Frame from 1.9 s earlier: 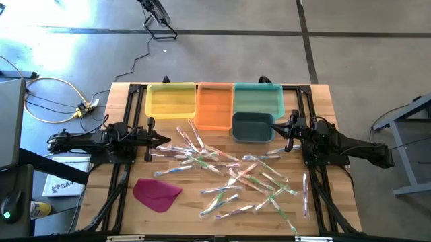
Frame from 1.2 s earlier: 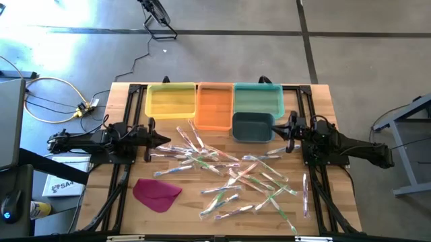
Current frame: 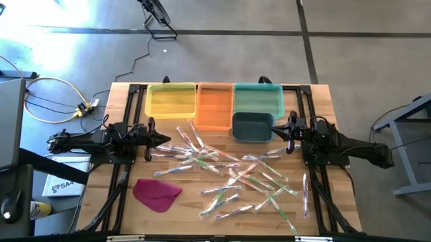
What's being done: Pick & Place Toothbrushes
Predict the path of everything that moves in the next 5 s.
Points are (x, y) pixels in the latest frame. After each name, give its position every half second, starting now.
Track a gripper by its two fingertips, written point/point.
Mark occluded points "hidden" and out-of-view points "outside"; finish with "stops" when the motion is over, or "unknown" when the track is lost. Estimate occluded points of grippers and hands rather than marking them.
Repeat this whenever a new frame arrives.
robot's right gripper: (271, 128)/(271, 128) (274, 128)/(274, 127) (268, 129)/(268, 129) (261, 135)/(261, 135) (261, 143)/(261, 143) (262, 148)/(262, 147) (265, 158)/(265, 158) (262, 157)/(262, 157) (260, 158)/(260, 157) (257, 161)/(258, 155) (254, 160)/(255, 155)

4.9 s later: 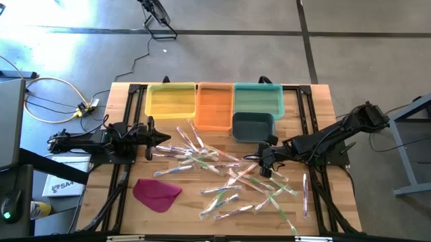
wrapped dark-handled toothbrush: (261, 157) (261, 157) (261, 158) (261, 159) (260, 158) (259, 158) (259, 159) (257, 158) (251, 147) (248, 129) (247, 125)
robot's right gripper: (253, 161)/(254, 155) (255, 160)/(256, 155) (254, 162)/(255, 156) (255, 160)/(255, 158) (254, 158)/(254, 157) (254, 159)/(254, 158) (256, 165)/(256, 164) (250, 163)/(250, 162) (246, 144)/(247, 143) (242, 125)/(242, 124) (242, 124)/(242, 123)

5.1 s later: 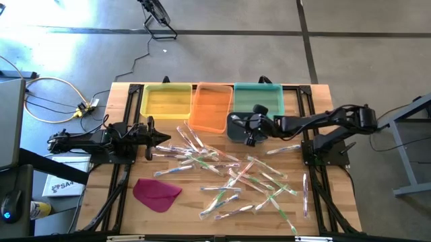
robot's left gripper: (171, 138)/(171, 138) (171, 138)/(171, 138) (171, 138)/(171, 138) (171, 138)/(171, 138) (171, 135)/(171, 135) (177, 135)/(177, 135) (188, 137)/(188, 137) (206, 139)/(206, 139) (219, 142)/(219, 142) (220, 138)/(220, 138) (219, 131)/(219, 131)

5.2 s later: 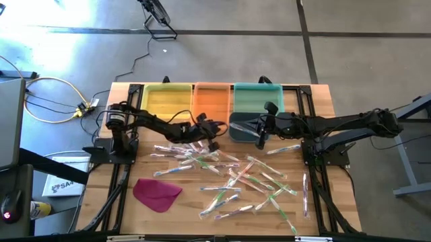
robot's left gripper: (221, 130)/(221, 130) (223, 131)/(223, 131) (221, 132)/(221, 132) (221, 134)/(221, 134) (214, 130)/(214, 130) (213, 140)/(213, 140) (213, 140)/(213, 140) (213, 141)/(213, 141) (199, 138)/(199, 138) (186, 137)/(186, 137) (184, 140)/(184, 140)

